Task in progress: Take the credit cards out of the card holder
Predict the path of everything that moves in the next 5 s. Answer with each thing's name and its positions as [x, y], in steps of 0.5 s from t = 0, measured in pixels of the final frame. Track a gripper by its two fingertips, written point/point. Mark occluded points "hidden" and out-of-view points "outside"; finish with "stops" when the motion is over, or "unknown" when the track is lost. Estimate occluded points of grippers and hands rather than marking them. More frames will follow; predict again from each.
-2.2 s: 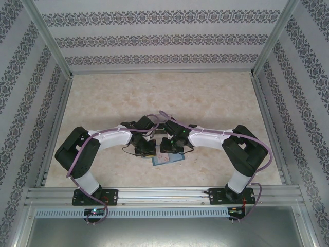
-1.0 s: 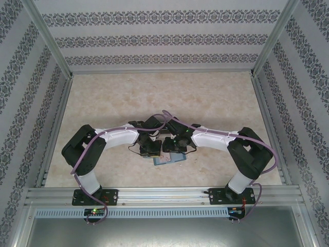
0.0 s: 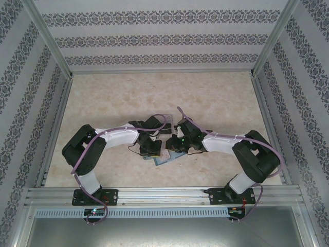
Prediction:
pale pink credit card: [163, 152] [166, 152] [168, 152] [170, 151] [172, 151] [173, 151] [174, 150] [174, 144] [168, 130] [163, 120] [163, 119]
robot's left gripper: [158, 156]/[158, 156] [158, 156]/[158, 156] [158, 156]/[158, 156] [158, 156]/[158, 156] [158, 156]/[158, 156] [157, 156]/[157, 156] [154, 155]/[154, 155] [151, 148]/[152, 148] [136, 147]/[138, 147] [132, 147]/[135, 147] [131, 148]/[134, 147]
robot's right gripper: [165, 148]/[167, 148] [166, 148]/[166, 149] [172, 148]/[172, 148] [173, 147]/[174, 147] [170, 149]/[172, 149] [173, 149]/[173, 149] [174, 148]/[174, 148] [172, 141]/[172, 141] [169, 128]/[169, 128] [165, 118]/[165, 118] [164, 115]/[164, 115]

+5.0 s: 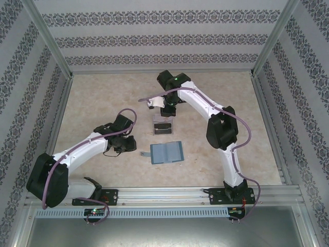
robot's left gripper: [131, 148]/[134, 147] [130, 148]/[133, 147] [129, 149]/[133, 148] [130, 148]/[133, 148] [129, 148]/[133, 148] [130, 147]/[133, 146] [126, 146]/[136, 145] [114, 134]/[132, 133] [90, 125]/[109, 123] [87, 122]/[105, 119] [94, 117]/[111, 115]
robot's right gripper: [164, 115]/[164, 115] [164, 119]/[164, 116] [164, 121]/[164, 114] [163, 119]/[164, 111] [163, 117]/[164, 108] [164, 118]/[164, 108] [166, 122]/[168, 113] [179, 122]/[188, 107] [207, 119]/[224, 113] [213, 111]/[231, 111] [213, 111]/[230, 111]

